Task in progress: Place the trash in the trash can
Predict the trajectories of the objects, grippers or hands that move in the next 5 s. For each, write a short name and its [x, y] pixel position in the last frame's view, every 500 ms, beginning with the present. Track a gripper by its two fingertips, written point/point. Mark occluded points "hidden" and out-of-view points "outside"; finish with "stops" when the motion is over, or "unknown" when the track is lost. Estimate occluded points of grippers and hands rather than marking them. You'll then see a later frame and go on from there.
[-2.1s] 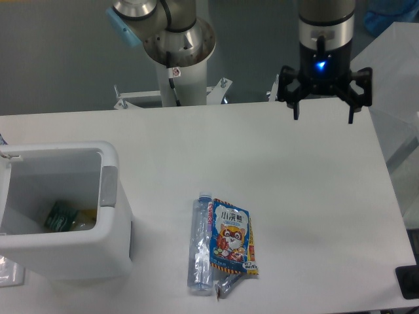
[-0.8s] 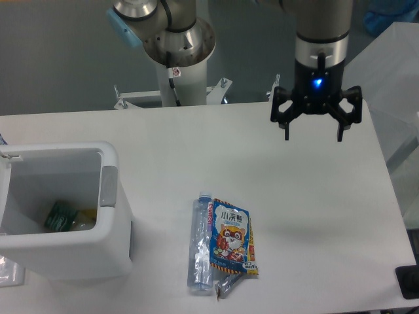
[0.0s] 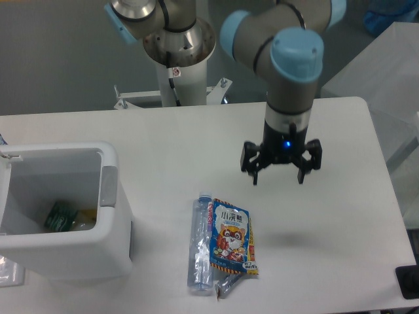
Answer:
blue cartoon snack bag: [232, 241] [232, 241] [232, 241] [232, 241] [232, 241] [232, 241] [232, 241] [232, 241] [233, 241] [239, 242] [249, 243]
gripper: [296, 179]/[253, 179] [303, 229]/[264, 237] [303, 253]/[269, 269] [287, 261]/[254, 279] [275, 260]/[245, 282] [268, 261]/[239, 285] [258, 260]/[231, 285] [252, 255]/[225, 279] [252, 253]/[225, 277] [246, 257]/[228, 273] [241, 262]/[234, 269]

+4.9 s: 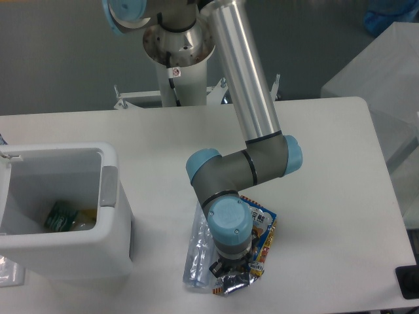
blue cartoon snack bag: [247, 242] [257, 248] [267, 253] [277, 262] [266, 251] [211, 228] [132, 211] [67, 200] [43, 195] [43, 193] [46, 198]
gripper: [241, 262]/[233, 269] [237, 265]/[237, 265] [244, 263]/[244, 263] [275, 258]/[275, 258] [265, 232]/[265, 232] [204, 191]/[204, 191] [108, 159]/[108, 159] [52, 134]/[50, 134] [26, 137]/[23, 137] [33, 135]/[30, 134] [42, 149]/[37, 149]

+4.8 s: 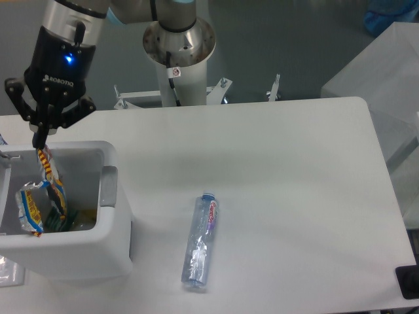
blue cartoon snack bag: [44, 195] [47, 202] [58, 210] [69, 218] stops
gripper: [40, 146]/[37, 145] [50, 160]/[38, 159] [96, 160]/[39, 155] [190, 165]/[140, 171] [262, 195]/[222, 207] [292, 221]/[251, 236] [290, 232]/[249, 242] [287, 243]/[246, 251] [269, 251]/[229, 254] [243, 271]/[203, 269] [227, 277]/[188, 273]

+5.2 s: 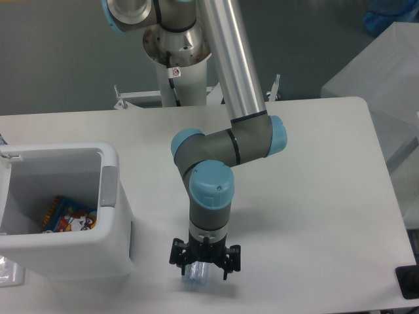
gripper: [223, 278]/[184, 273] [219, 277]/[181, 272] [213, 278]/[176, 272] [213, 280]/[176, 274] [213, 280]/[177, 274] [213, 279]/[177, 274] [213, 279]/[177, 274] [211, 279]/[178, 274] [209, 279]/[180, 275] [206, 278]/[182, 275] [205, 279]/[183, 276]

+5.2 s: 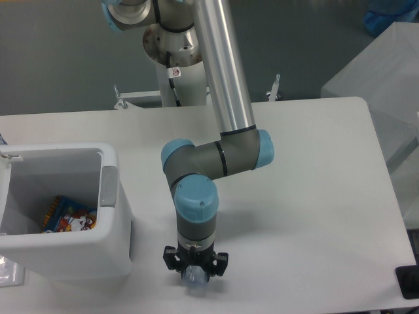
clear plastic bottle: [200, 240] [219, 248] [242, 254] [200, 224] [117, 198] [71, 209] [51, 215] [64, 207] [77, 200] [86, 196] [90, 196]
gripper: [206, 280]/[184, 277] [233, 289]/[206, 289] [280, 297]/[245, 306] [236, 253]/[192, 258] [141, 231]/[91, 231] [79, 249]/[32, 245] [55, 255]/[8, 249] [47, 266]/[3, 260] [57, 263]/[7, 256] [63, 245]/[13, 238] [196, 241]/[137, 245]

